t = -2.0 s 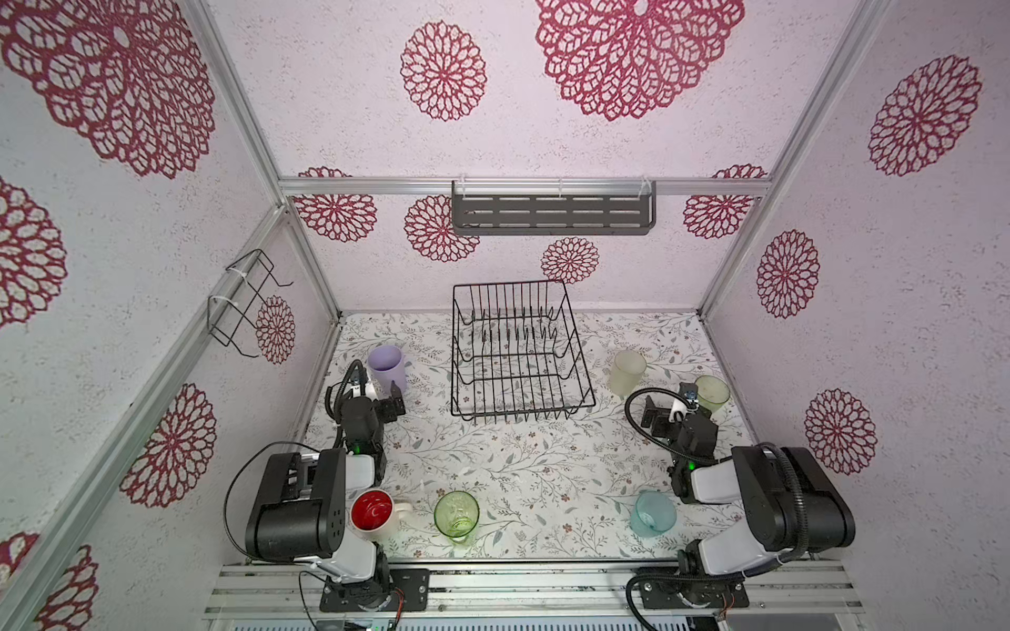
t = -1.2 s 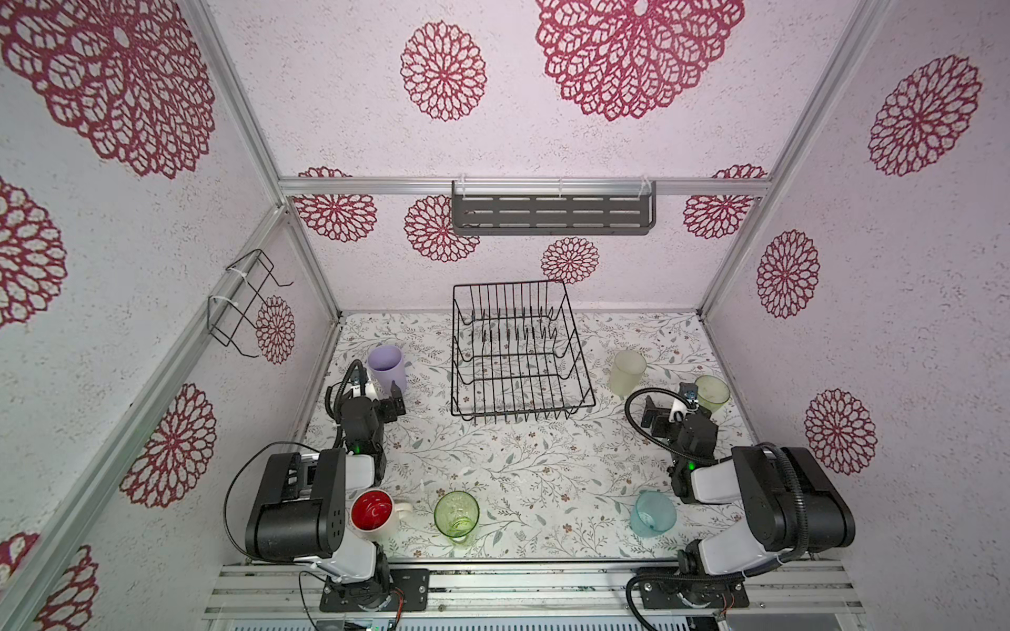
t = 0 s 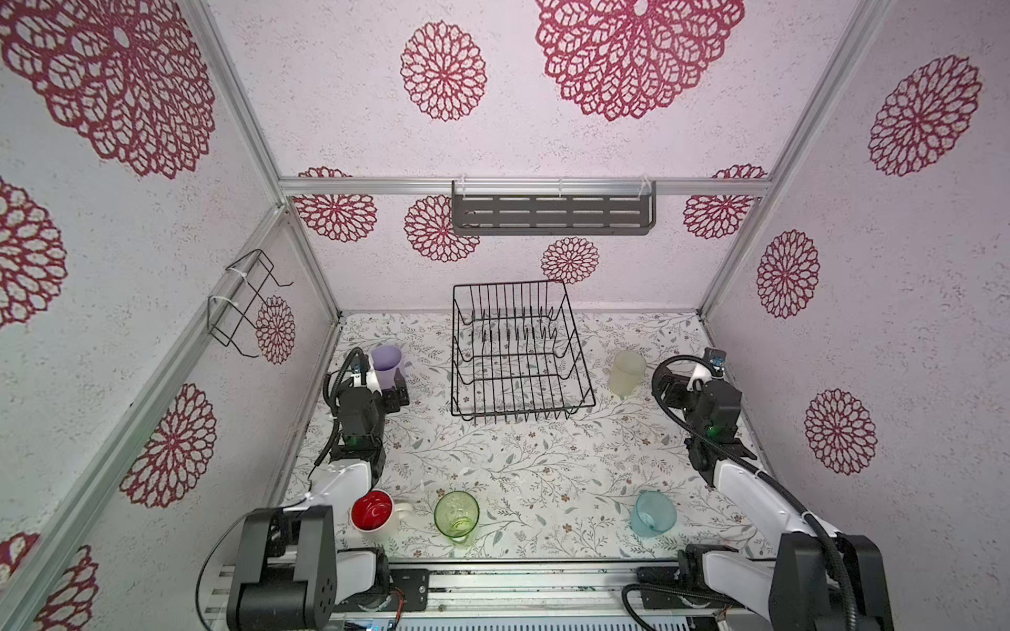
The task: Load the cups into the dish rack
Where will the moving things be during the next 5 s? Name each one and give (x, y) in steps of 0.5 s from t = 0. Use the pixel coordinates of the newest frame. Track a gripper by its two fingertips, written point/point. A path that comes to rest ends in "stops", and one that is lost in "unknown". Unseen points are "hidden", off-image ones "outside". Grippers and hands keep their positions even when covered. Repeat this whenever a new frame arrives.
lavender plastic cup: (387, 371) (387, 371) (387, 371) (387, 371) (387, 371) (387, 371) (388, 372) (401, 355) (478, 314) (529, 326) (543, 339)
robot's left gripper: (357, 377)/(398, 371) (379, 360)/(422, 347) (347, 350)/(390, 330) (335, 361)/(374, 336) (345, 382)/(377, 356) (350, 373)/(380, 351) (373, 386)/(382, 379) (391, 370)/(394, 368) (462, 316)/(464, 315) (518, 329)/(519, 328) (540, 344)/(541, 343)
robot's right gripper: (661, 366)/(703, 374) (649, 368)/(680, 389) (622, 376)/(659, 387) (630, 394)/(668, 402) (623, 396)/(660, 403) (621, 398)/(657, 405) (622, 403)/(653, 406) (606, 390)/(633, 394) (579, 342)/(598, 353) (572, 324)/(575, 340) (559, 328)/(556, 338)

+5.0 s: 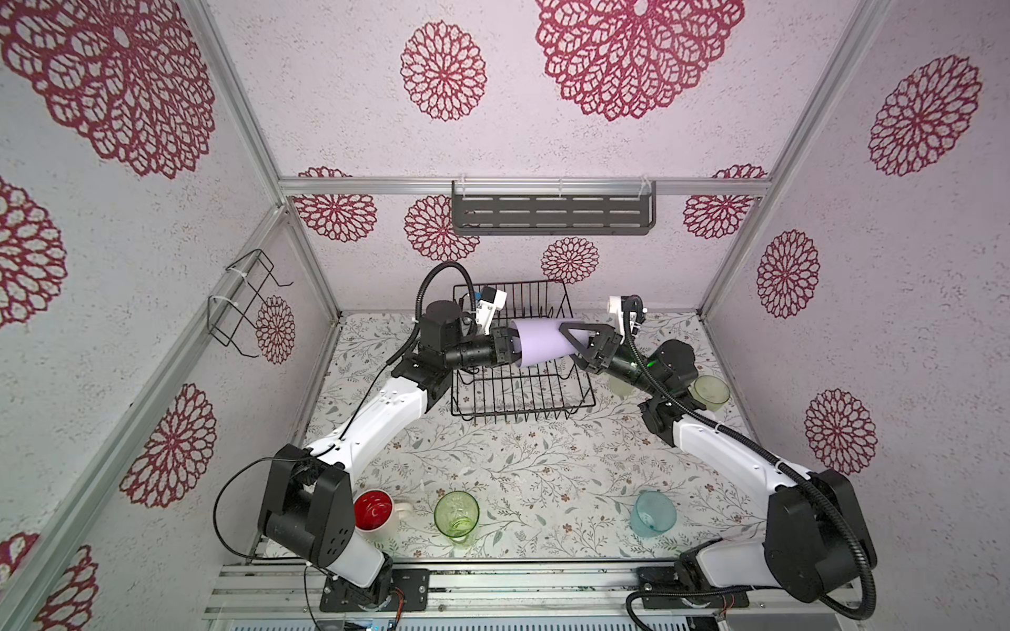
robot's left gripper: (539, 343)/(540, 342) (541, 346)/(544, 344) (536, 347)/(542, 343) (499, 356)/(509, 347) (441, 365)/(457, 352) (429, 382)/(450, 369) (428, 388)/(449, 375) stops
robot's right gripper: (560, 327)/(557, 337) (558, 327)/(553, 336) (560, 330)/(556, 340) (558, 328)/(563, 339) (553, 331)/(572, 338) (546, 339)/(571, 339) (539, 338)/(564, 334) (533, 347)/(561, 341) (533, 347)/(567, 338) (545, 351)/(581, 341) (576, 380)/(601, 376)

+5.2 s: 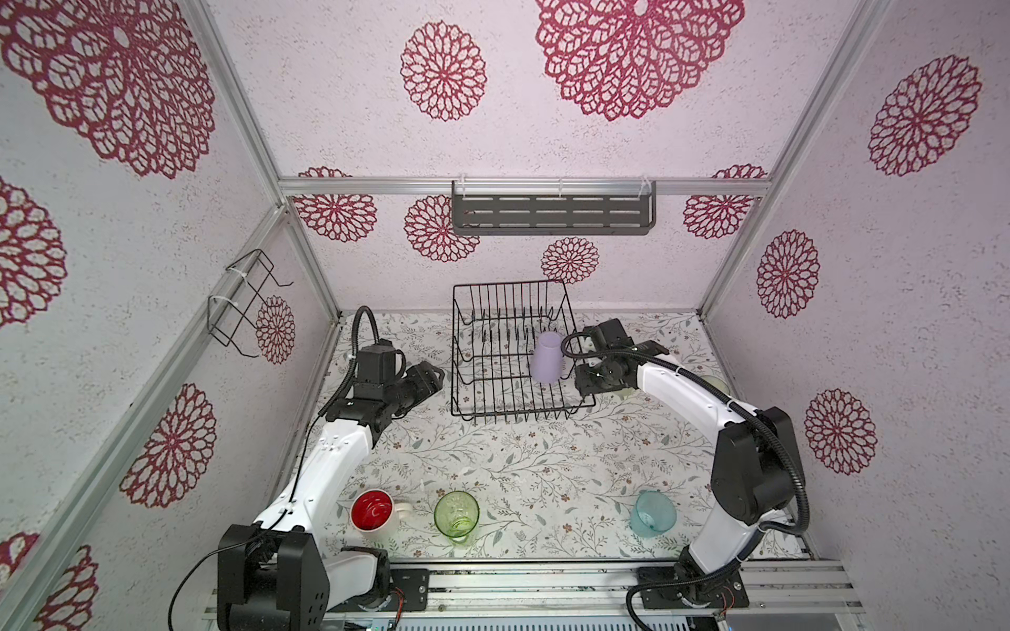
lavender plastic cup: (548, 357) (552, 365) (558, 374) stops
frosted pale tumbler: (625, 372) hidden hidden hidden (625, 372) (625, 372) (625, 372) (622, 360) (607, 337) (566, 335) (529, 345)
black wire dish rack: (518, 352) (522, 361) (526, 370) stops
robot's left gripper: (422, 389)/(443, 373) (420, 387)/(441, 371) (417, 393)/(440, 378) (420, 411)/(445, 397) (428, 443)/(455, 433) (426, 428)/(455, 418) (415, 416)/(444, 404) (415, 402)/(442, 389) (446, 352)/(467, 339) (489, 345)/(504, 331) (505, 353)/(513, 333)
robot's right gripper: (577, 385)/(596, 382) (586, 400)/(593, 399) (604, 421)/(611, 418) (600, 395)/(625, 389) (594, 358)/(629, 354) (604, 350)/(628, 351) (604, 363)/(618, 363) (617, 366)/(618, 366) (613, 332)/(615, 332) (574, 328)/(574, 328) (538, 344)/(537, 344)

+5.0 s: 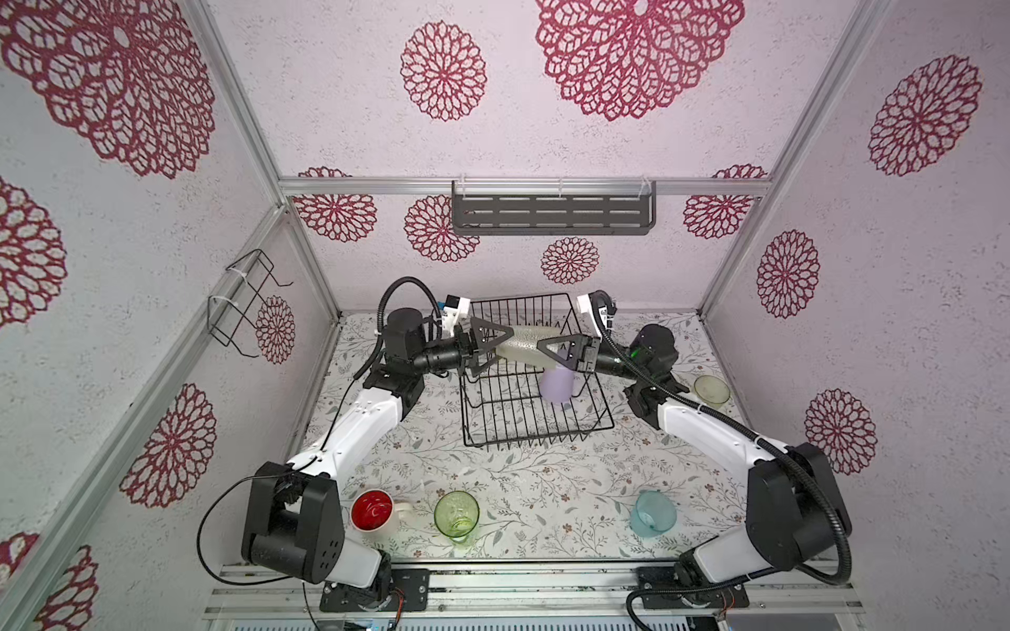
frosted pale tumbler: (529, 345) (521, 349) (511, 353) (508, 357) (506, 365) (503, 372) (497, 376) (491, 380) stops
robot's left gripper: (505, 353)/(513, 333) (506, 355)/(514, 335) (501, 357)/(512, 339) (493, 358)/(506, 343) (493, 357)/(517, 348) (488, 366)/(516, 364) (479, 366)/(508, 368) (474, 374)/(502, 376) (473, 372)/(506, 375) (477, 353)/(513, 353) (467, 345)/(504, 342)
robot's right gripper: (538, 345)/(537, 345) (528, 346)/(528, 346) (521, 348)/(520, 349) (532, 350)/(538, 350) (587, 355)/(611, 357) (618, 356)/(651, 361) (627, 361)/(661, 368) (621, 366)/(660, 375) (619, 368)/(658, 376) (629, 376)/(668, 390) (647, 375)/(686, 390)

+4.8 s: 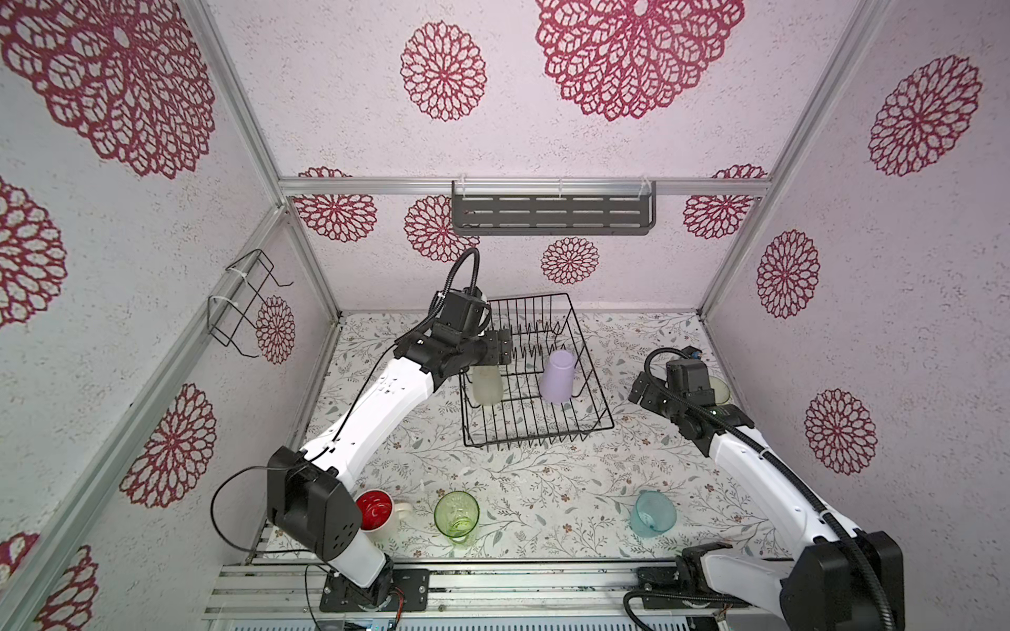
light green tumbler: (705, 398) (705, 398) (703, 392) (695, 390) (669, 365) (620, 338) (574, 340) (556, 351) (553, 358) (549, 357) (542, 353)
robot's left gripper: (476, 346)/(512, 345) (446, 346)/(484, 342) (428, 353)/(465, 345) (428, 351)/(465, 343) (427, 351)/(466, 344) (482, 334)/(500, 332) (520, 349)/(527, 333) (534, 349)/(541, 332) (531, 357)/(543, 340) (534, 357)/(545, 338) (542, 347)/(543, 325)
robot's right gripper: (636, 384)/(675, 400) (669, 374)/(703, 386) (689, 381)/(700, 385) (680, 385)/(683, 386) (665, 362)/(667, 363) (618, 338)/(620, 337) (575, 358)/(576, 355) (552, 377)/(554, 374) (550, 383)/(551, 380) (550, 383)/(551, 380) (536, 379)/(537, 376)

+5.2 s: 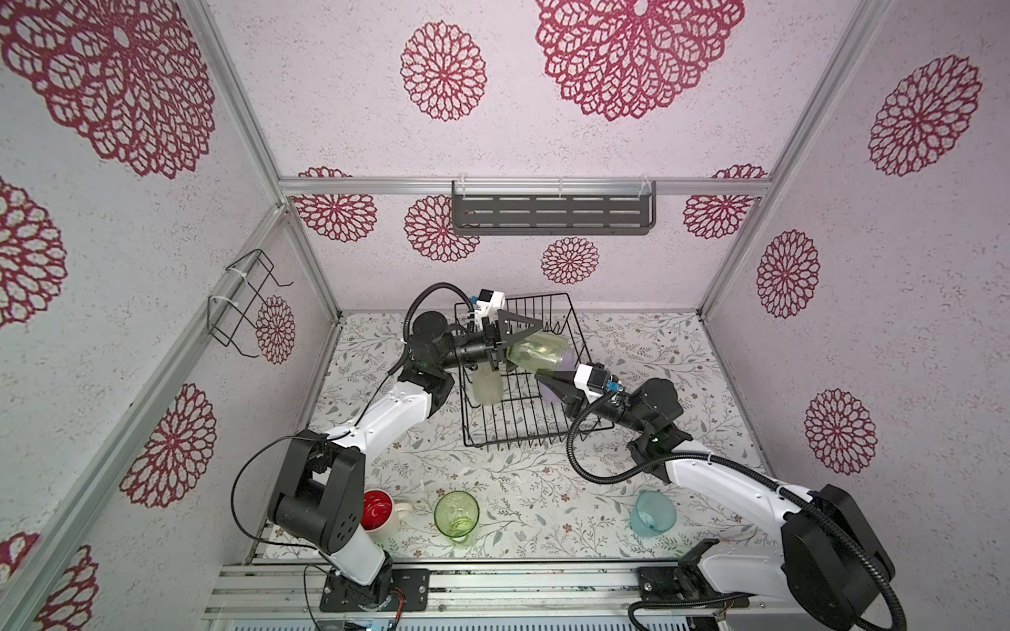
light green tumbler: (540, 352) (537, 347) (532, 347) (526, 349) (522, 353) (522, 364) stops
robot's left gripper: (541, 347)/(542, 325) (537, 351)/(541, 331) (531, 349)/(535, 330) (511, 344)/(526, 329) (507, 347)/(533, 339) (505, 355)/(536, 353) (498, 358)/(529, 357) (503, 364)/(533, 364) stops
robot's right gripper: (536, 375)/(537, 372) (534, 368)/(536, 365) (535, 369)/(543, 355) (560, 373)/(581, 355) (627, 366)/(661, 369) (653, 396)/(688, 405) (653, 401)/(688, 409) (652, 402)/(694, 412) stops

